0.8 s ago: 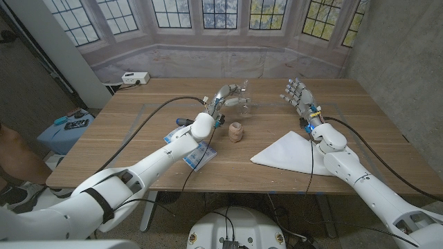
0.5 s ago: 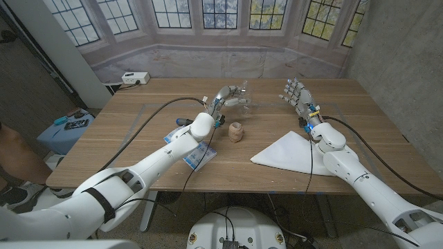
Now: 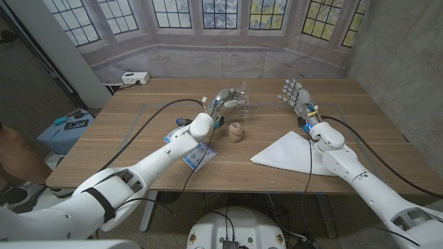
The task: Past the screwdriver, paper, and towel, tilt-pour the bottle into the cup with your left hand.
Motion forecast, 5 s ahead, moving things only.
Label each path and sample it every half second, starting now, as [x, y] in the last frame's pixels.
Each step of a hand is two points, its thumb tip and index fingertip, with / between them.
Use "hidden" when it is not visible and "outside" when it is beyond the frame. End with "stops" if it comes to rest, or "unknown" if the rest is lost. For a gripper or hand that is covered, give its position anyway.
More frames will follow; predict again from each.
right robot hand: [278, 96]/[287, 80] [277, 97]/[285, 82] [276, 98]/[284, 83] [276, 98]/[284, 83] [276, 98]/[284, 83] [275, 98]/[284, 83] [275, 98]/[283, 83] [274, 98]/[282, 83] [273, 99]/[281, 84] stops

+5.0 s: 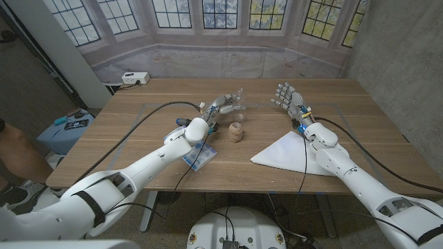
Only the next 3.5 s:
left robot hand: [242, 107]/[239, 96] [242, 107]/[239, 96] [242, 108]/[238, 96] [242, 108]/[238, 96] [242, 107]/[237, 96] [241, 107]/[237, 95] [237, 104]/[230, 93] [230, 98]/[225, 92]
right robot hand: [271, 100]/[279, 85] [270, 101]/[278, 86] [269, 101]/[276, 86] [268, 101]/[275, 86] [267, 101]/[274, 86] [265, 101]/[272, 86] stops

